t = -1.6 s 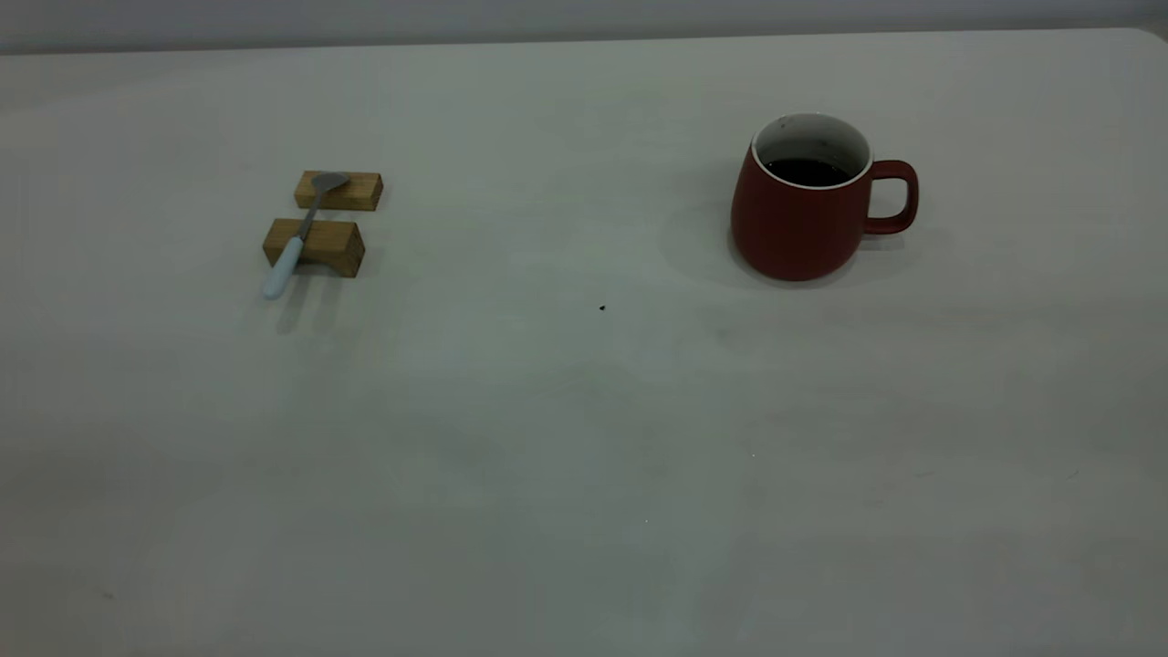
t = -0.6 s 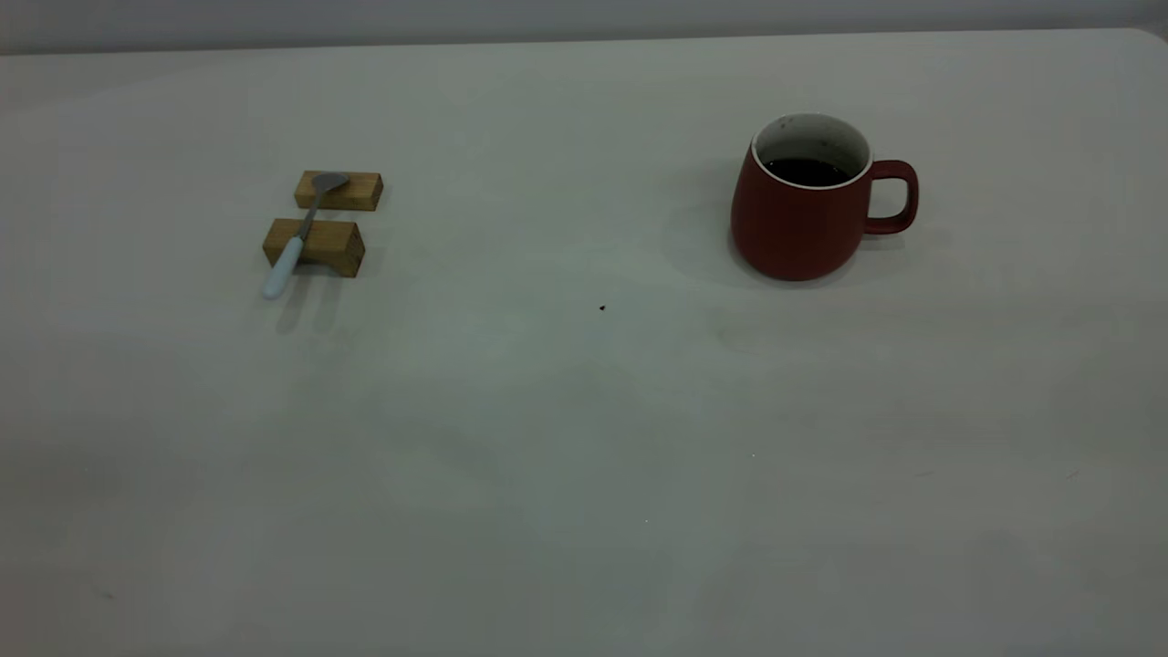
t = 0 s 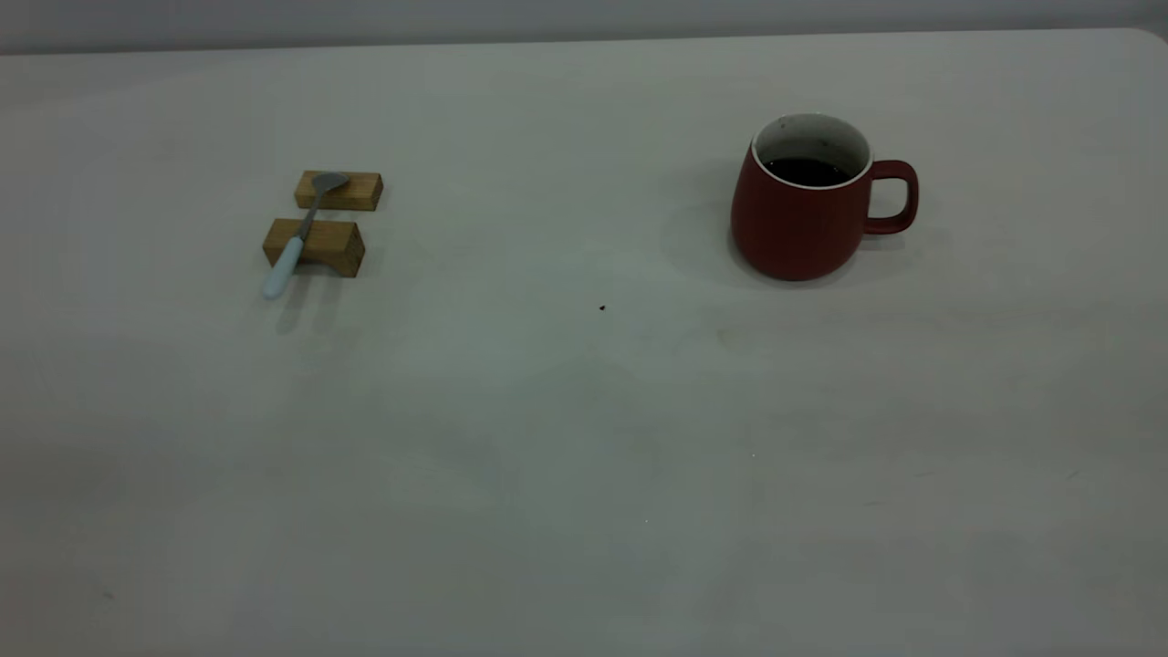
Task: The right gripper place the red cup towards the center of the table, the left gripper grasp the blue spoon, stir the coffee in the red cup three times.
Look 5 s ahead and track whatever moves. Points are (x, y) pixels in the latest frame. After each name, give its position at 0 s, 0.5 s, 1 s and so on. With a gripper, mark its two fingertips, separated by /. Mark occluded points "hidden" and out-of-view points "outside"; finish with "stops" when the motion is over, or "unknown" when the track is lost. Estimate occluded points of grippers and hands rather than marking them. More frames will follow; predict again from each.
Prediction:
red cup: (812, 199) (812, 199) (812, 199) (812, 199) (791, 200) (704, 204) (617, 208) (576, 211) stops
robot's right gripper: outside outside (1136, 56)/outside (955, 189)/(957, 133) (911, 190)/(894, 133) (836, 211)/(821, 152) (677, 223)/(664, 161) (691, 231)/(678, 176) outside outside outside

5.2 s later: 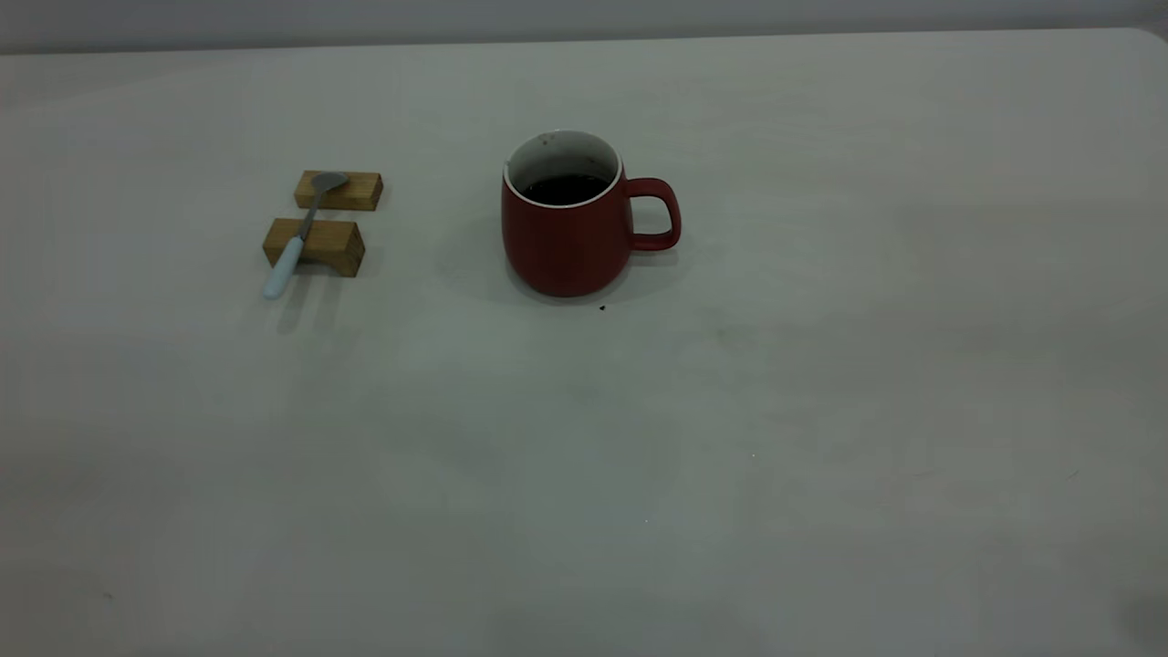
blue-handled spoon: (303, 234) (303, 234) (303, 234) (303, 234) (303, 234) (303, 234) (303, 234) (303, 234) (303, 234) (303, 233) (307, 208)
robot's left gripper: outside outside outside outside outside outside outside/(81, 187) (201, 250)/(273, 252) (248, 274)/(315, 276) (272, 297)/(326, 299) (289, 268)/(303, 269)

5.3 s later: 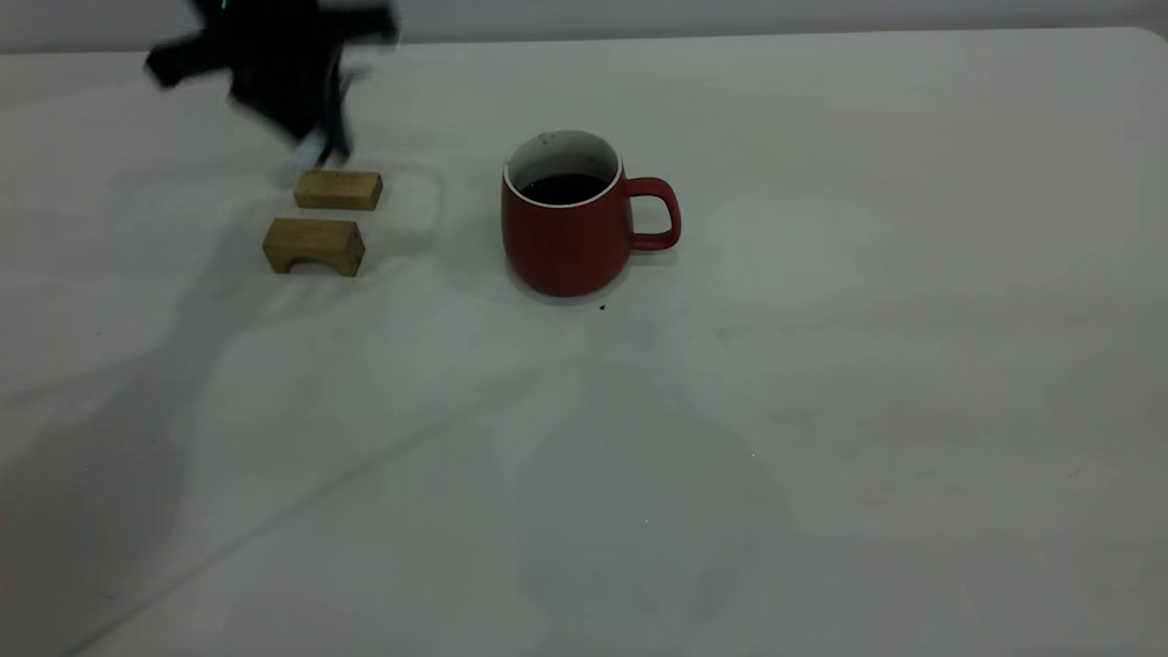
blue-handled spoon: (330, 115) hidden hidden (613, 110) (596, 119) (606, 132) (626, 141) (623, 152) (618, 161) (602, 164) (585, 168)
robot's left gripper: (333, 153)/(349, 150) outside outside (641, 64)/(637, 59) (656, 130)/(653, 124) (677, 105)/(673, 98) (649, 164)/(648, 157) (670, 126)/(668, 118) (652, 160)/(650, 154) (675, 121)/(673, 112) (640, 174)/(639, 168)

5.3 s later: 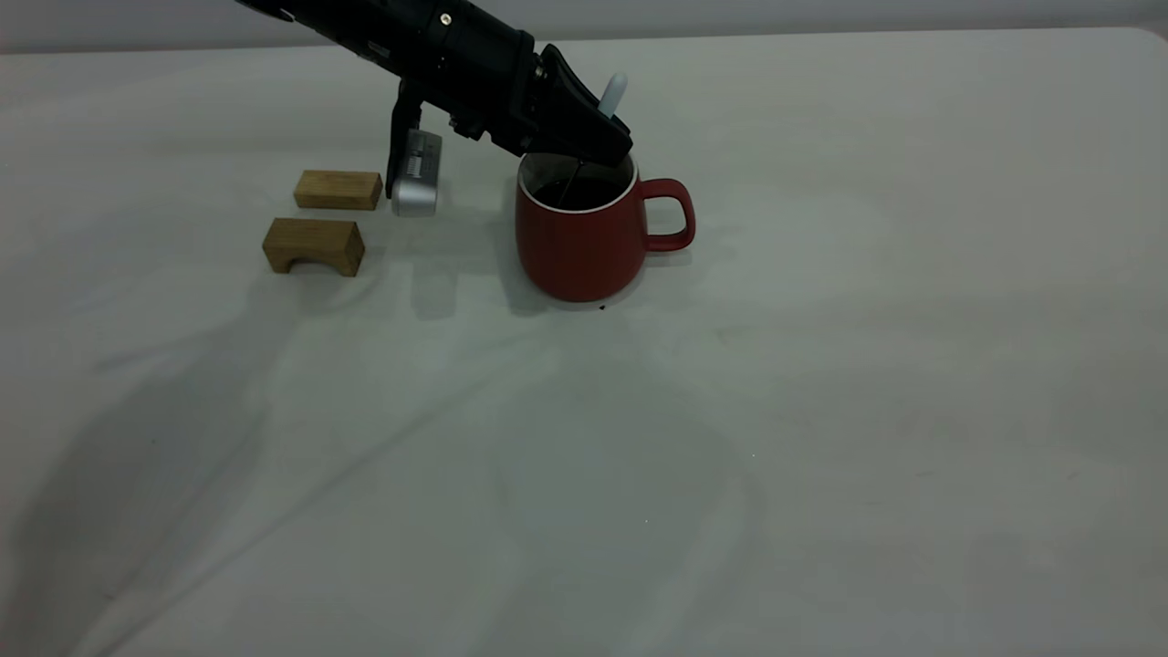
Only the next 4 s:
blue-handled spoon: (575, 170) (586, 165) (597, 161) stops
robot's left gripper: (624, 167)/(622, 160) (625, 179)/(625, 168) (579, 119)/(614, 46) outside outside outside outside outside outside

